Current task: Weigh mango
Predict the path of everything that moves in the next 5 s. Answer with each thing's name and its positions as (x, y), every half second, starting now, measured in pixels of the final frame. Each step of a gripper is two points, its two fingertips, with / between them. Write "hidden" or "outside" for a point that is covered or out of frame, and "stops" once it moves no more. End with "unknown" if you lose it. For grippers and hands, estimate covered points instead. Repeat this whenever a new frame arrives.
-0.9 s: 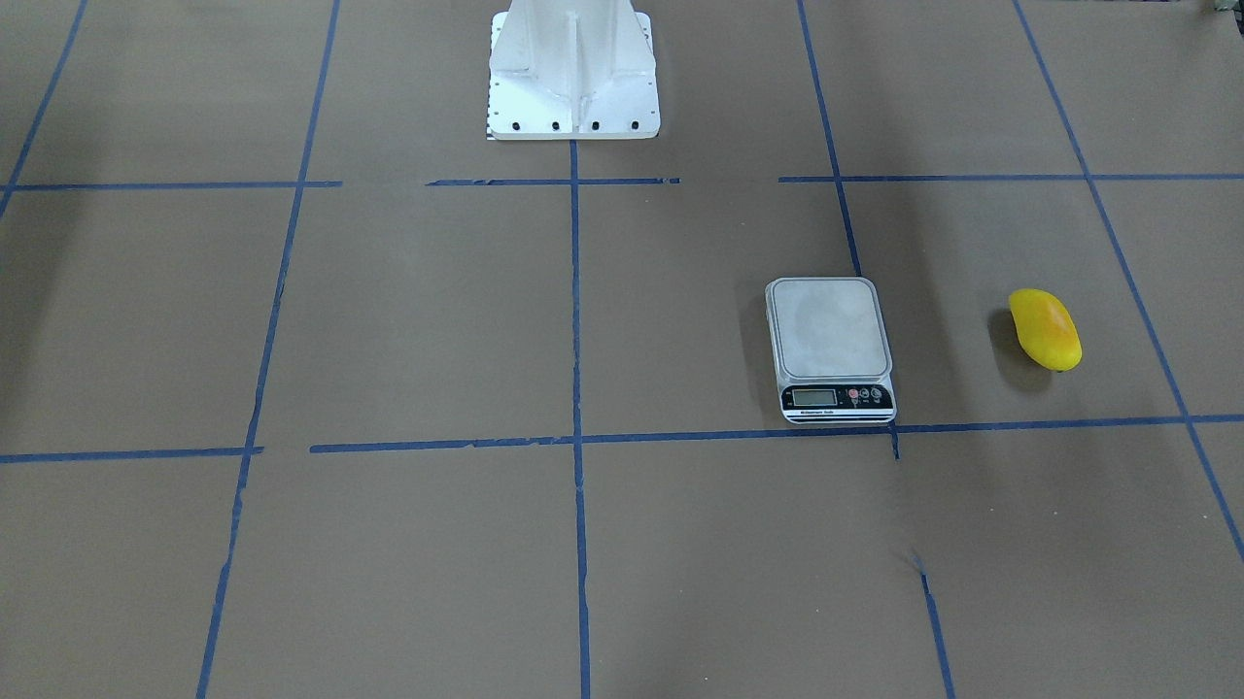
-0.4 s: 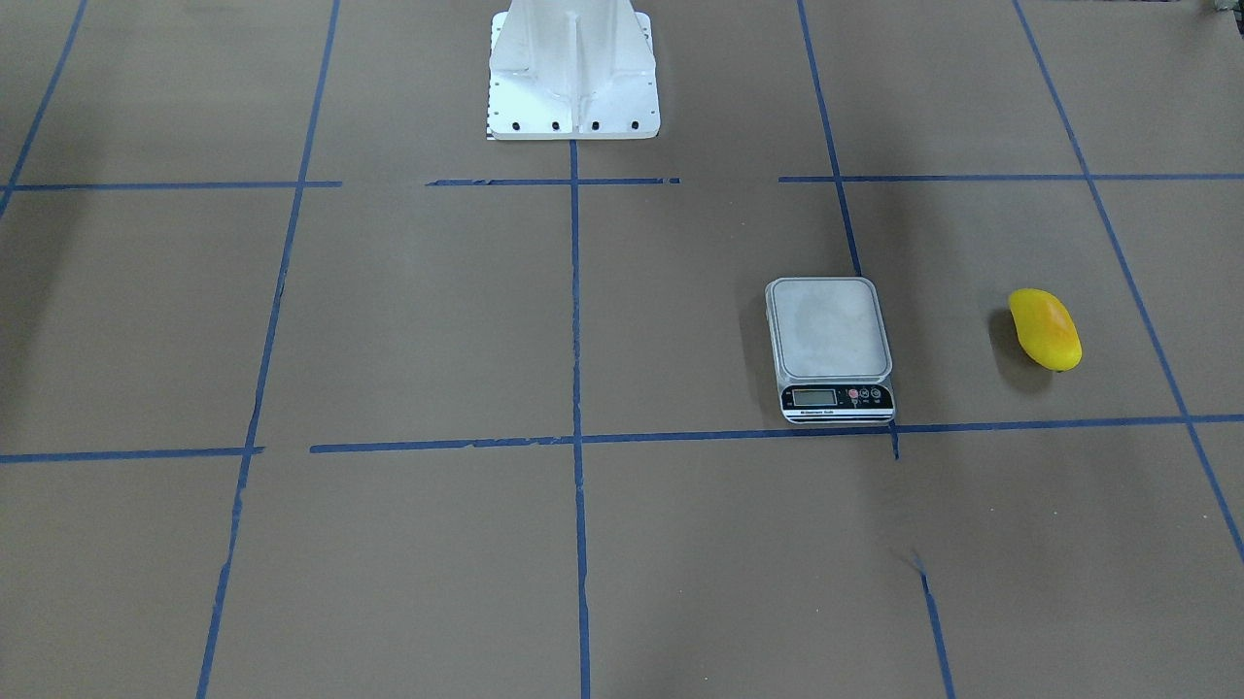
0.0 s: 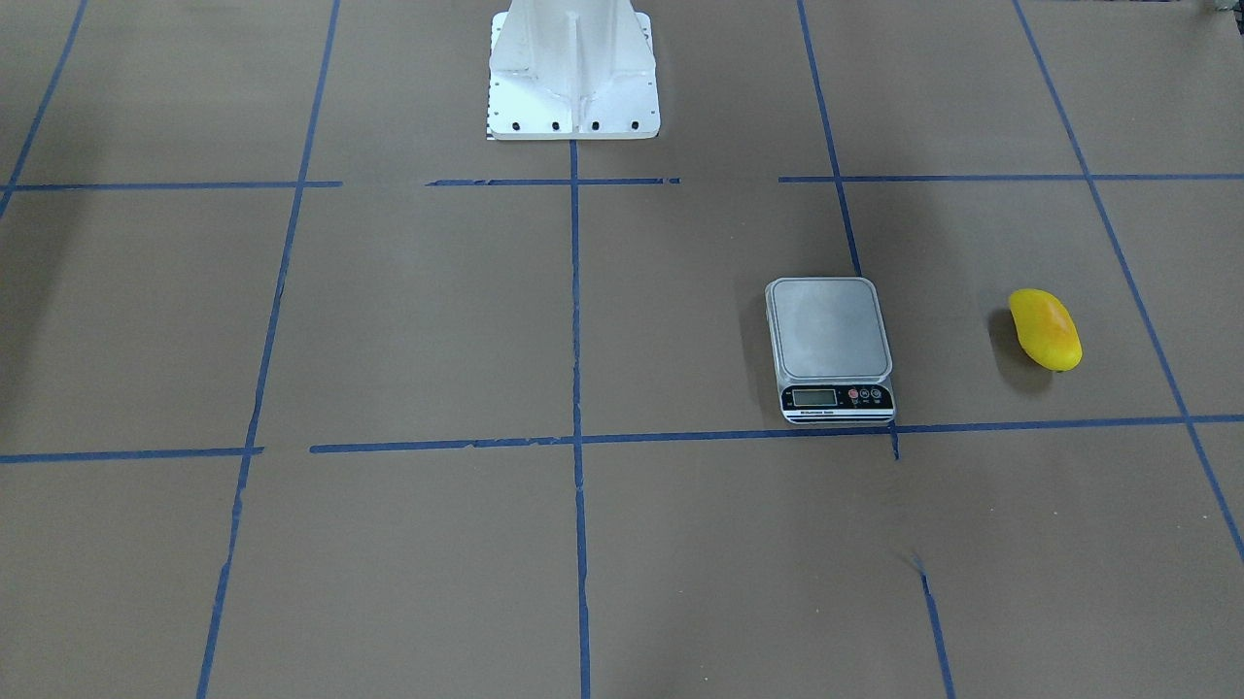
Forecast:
yellow mango: (1046, 328) (1046, 328) (1046, 328) (1043, 328) (1039, 328) (1031, 317) (1018, 301) (943, 312) (868, 322) (838, 326) (839, 326)
robot's left gripper: outside (1178, 305)/(1111, 312) (1102, 329)/(1042, 337) (1074, 329)/(1015, 336) (1067, 328)/(1009, 334) (1050, 308)/(1009, 310) (1032, 305)/(985, 310) (886, 333)/(843, 338) (851, 329)/(811, 334) (875, 320)/(811, 326) (1045, 300)/(969, 307)

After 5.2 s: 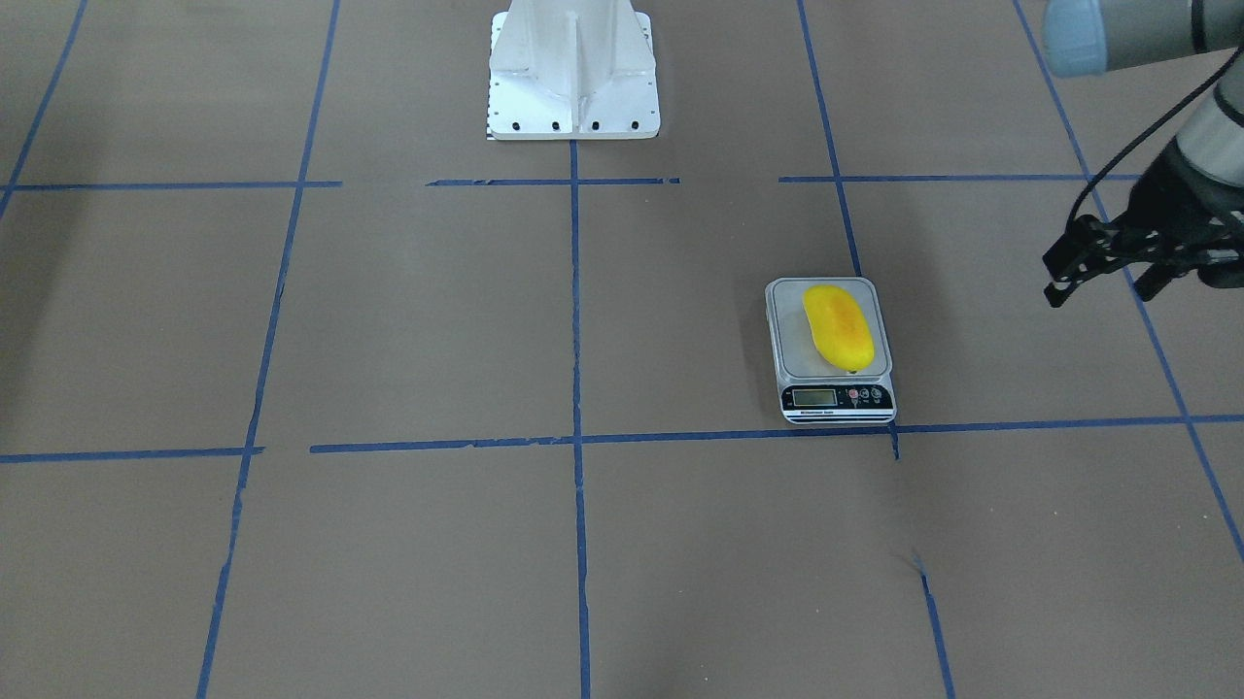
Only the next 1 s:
robot's left gripper: (1128, 297)/(1045, 302) outside outside

